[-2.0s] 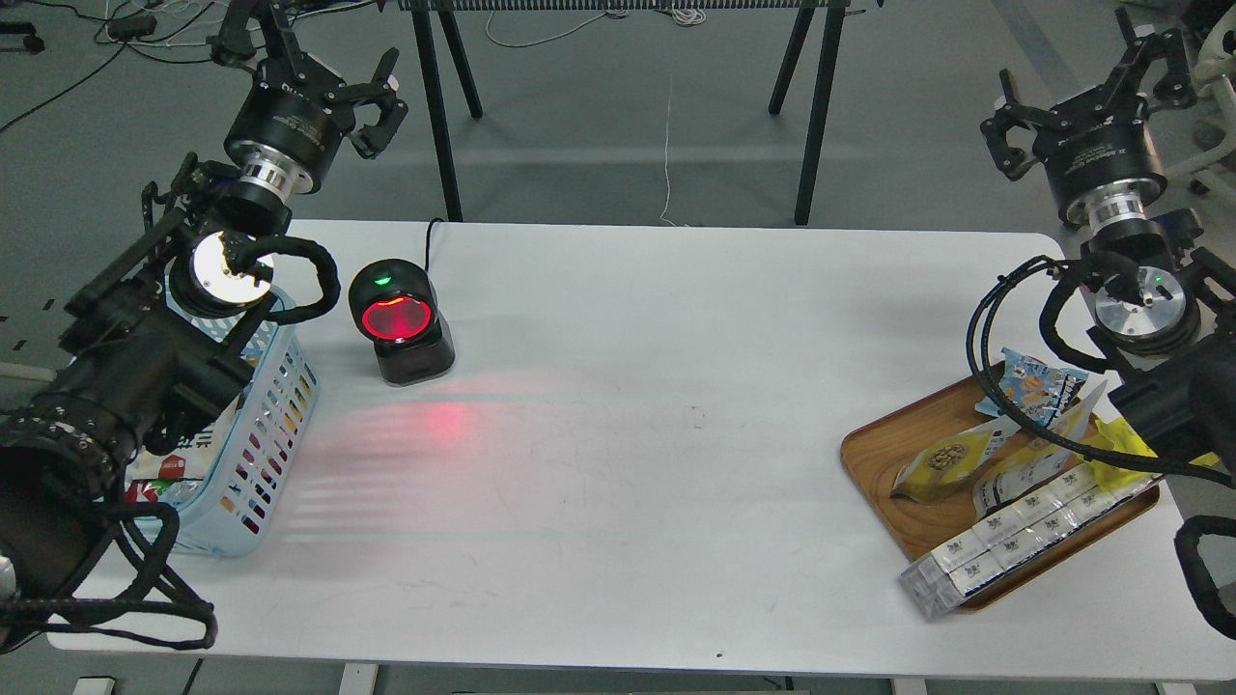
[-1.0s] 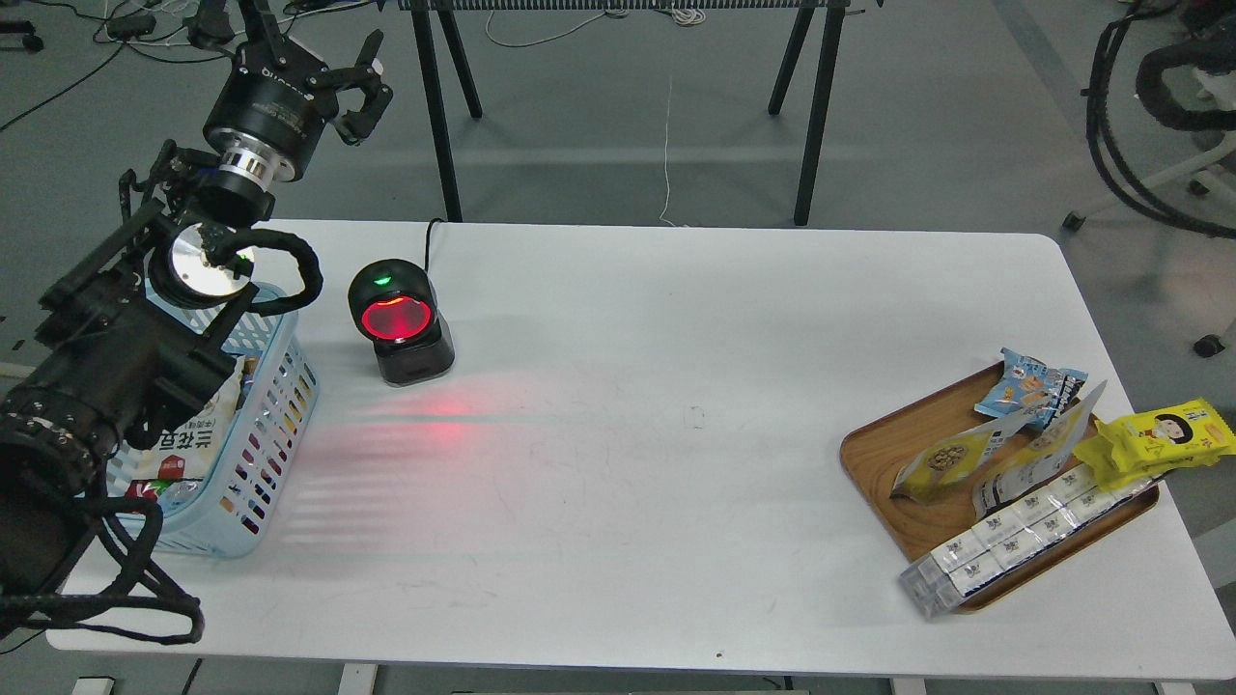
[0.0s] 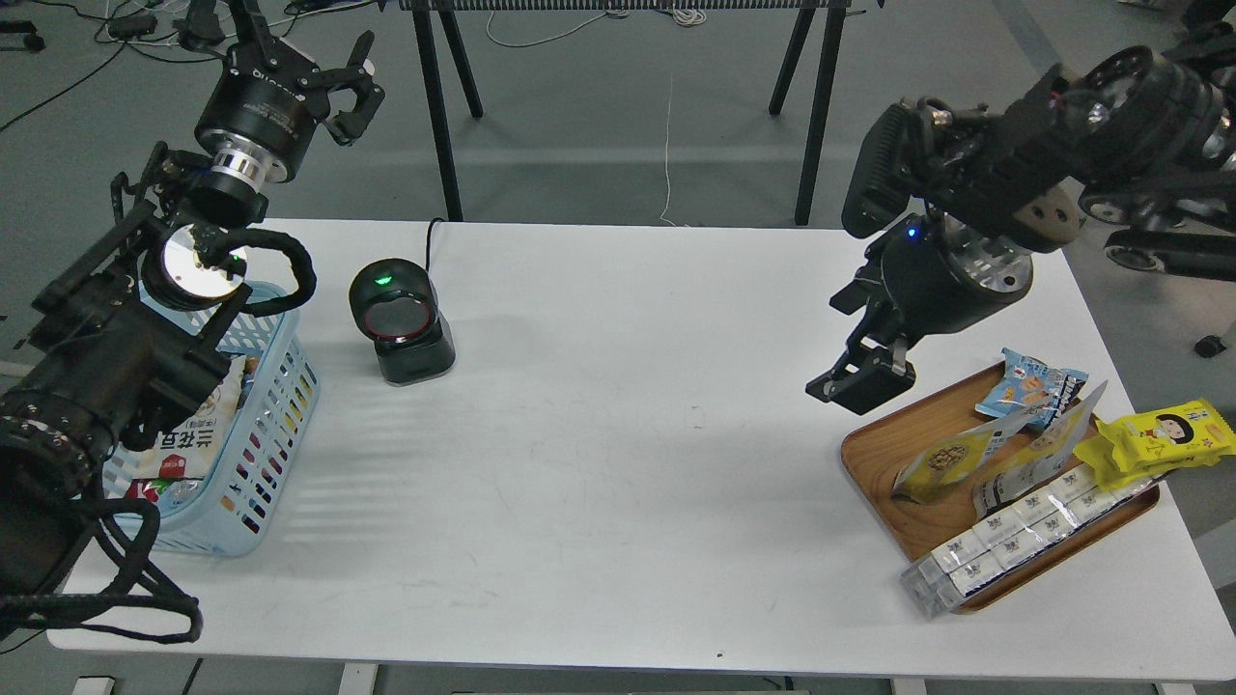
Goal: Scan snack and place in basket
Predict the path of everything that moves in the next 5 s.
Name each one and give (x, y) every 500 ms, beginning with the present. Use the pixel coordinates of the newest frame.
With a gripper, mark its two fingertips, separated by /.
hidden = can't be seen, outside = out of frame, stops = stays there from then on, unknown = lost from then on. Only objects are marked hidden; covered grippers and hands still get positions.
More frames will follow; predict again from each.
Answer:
yellow and white snack pouch: (956, 459) (956, 459) (954, 463) (953, 461) (935, 427) (844, 371) (723, 372) (656, 414) (638, 439) (628, 436) (628, 430)
robot's right gripper: (823, 401)/(846, 326) (938, 489)/(938, 419) (971, 467)/(972, 419) (993, 443)/(993, 435) (992, 427)/(992, 427) (900, 345)/(900, 345) (762, 345)/(762, 345) (705, 399)/(705, 399) (683, 418)/(683, 418) (673, 415)/(673, 414) (661, 424)/(661, 416)

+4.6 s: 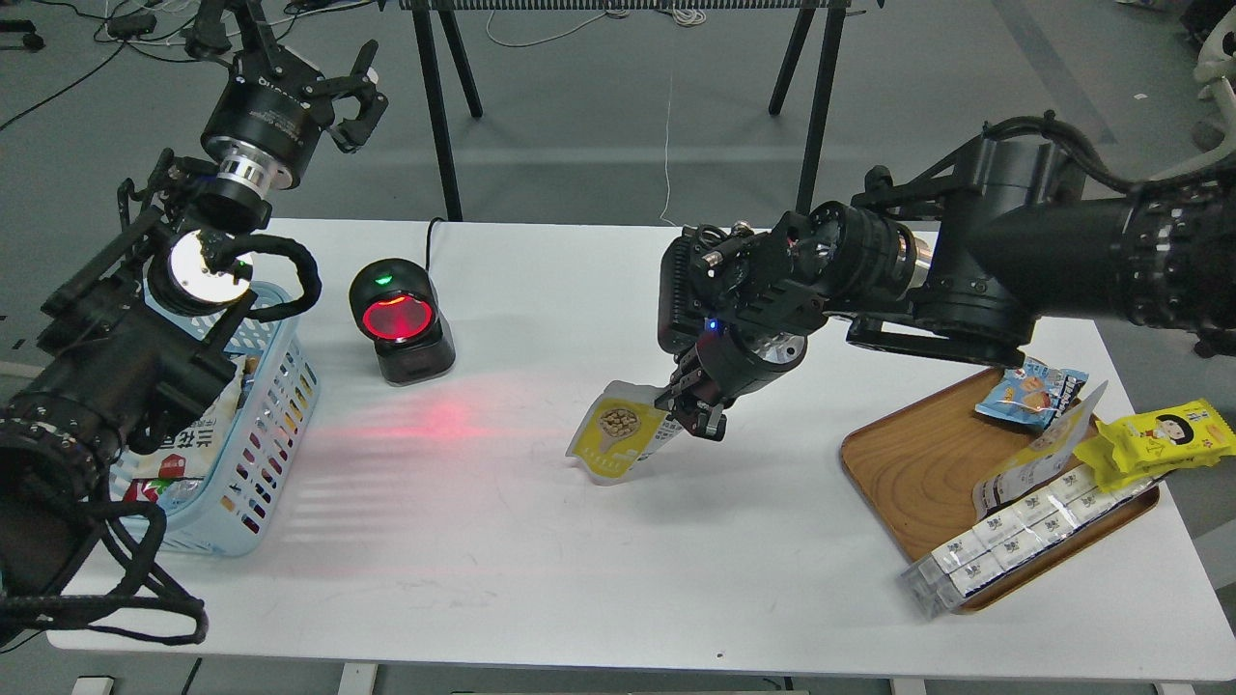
robot's left gripper: (301, 2)/(388, 70) (298, 1)/(385, 69) (300, 3)/(387, 71) outside/(371, 53) outside/(327, 37) outside/(366, 21) outside/(393, 36) outside/(538, 30) (742, 150)/(683, 106) (727, 295)/(696, 224) (680, 388)/(654, 314)
robot's right gripper: (669, 415)/(669, 413) (661, 425)/(661, 413) (636, 412)/(640, 366) (646, 255)/(674, 182) (738, 58)/(802, 18) outside outside/(1042, 8) outside/(1148, 38) outside/(1120, 76) outside/(1121, 91) (1193, 122)/(1082, 160)

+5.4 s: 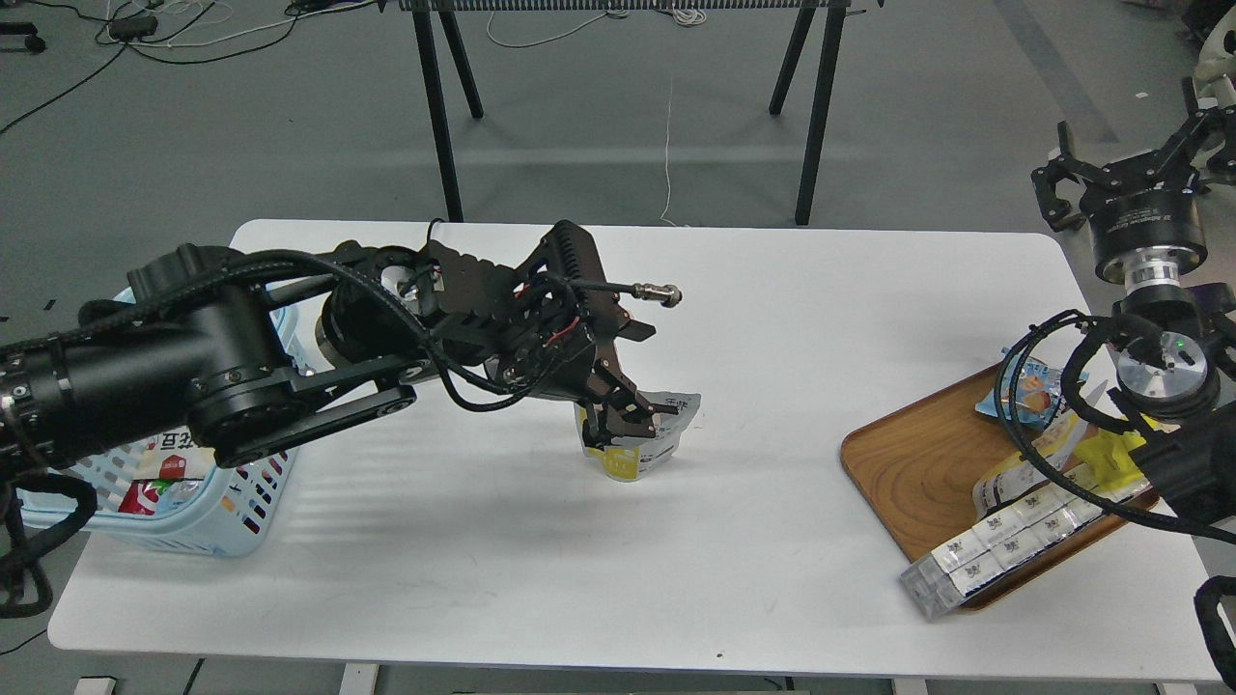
yellow and white snack pouch: (633, 429) (633, 429) (635, 430) (639, 436) (554, 401) (458, 382) (436, 375) (442, 373) (448, 374) (462, 380) (463, 365)
robot's left gripper: (665, 409)/(643, 342) (655, 429)/(642, 386) (638, 419)/(633, 401) (637, 409)/(637, 408) (562, 368)/(562, 367) (443, 347)/(443, 346) (428, 339)/(427, 338) (436, 340)/(435, 339) (442, 339)/(441, 338) (456, 344)/(456, 343) (456, 330)/(455, 329)
robot's right gripper: (1165, 107)/(1056, 143) (1159, 97)/(1049, 133) (1163, 95)/(1052, 131) (1168, 104)/(1057, 139) (1174, 81)/(1060, 116) (1175, 63)/(1060, 100) (1178, 60)/(1062, 97) (1182, 55)/(1065, 91) (1184, 48)/(1066, 85) (1187, 39)/(1068, 76) (1189, 37)/(1069, 74)

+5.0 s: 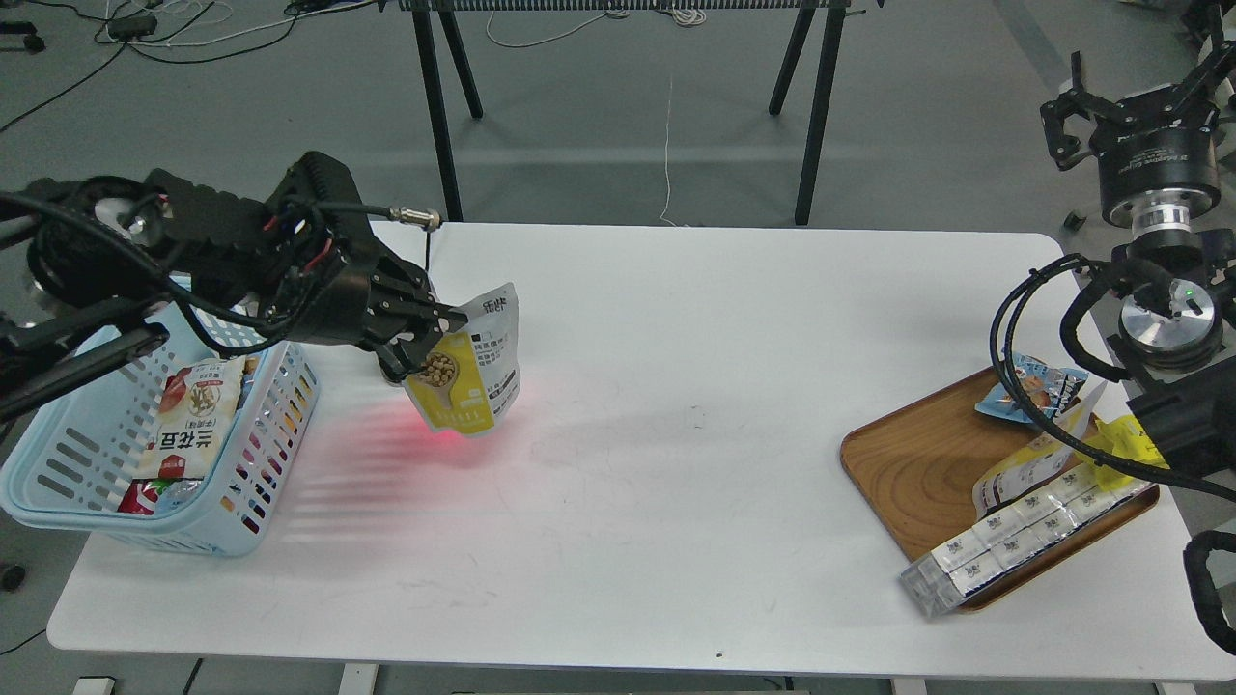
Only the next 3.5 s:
yellow and white snack pouch: (463, 363) (284, 337) (118, 319) (152, 420) (120, 494) stops
robot's left gripper: (452, 318)/(452, 316) (257, 227)/(256, 226) (71, 285)/(69, 284) (94, 349)/(79, 327) (190, 204)/(115, 156) outside outside outside
robot's right gripper: (1189, 37)/(1069, 74) (1189, 34)/(1069, 71) (1195, 20)/(1073, 59) (1199, 17)/(1077, 56) outside/(1077, 26) outside outside/(1075, 12) outside/(1074, 30)

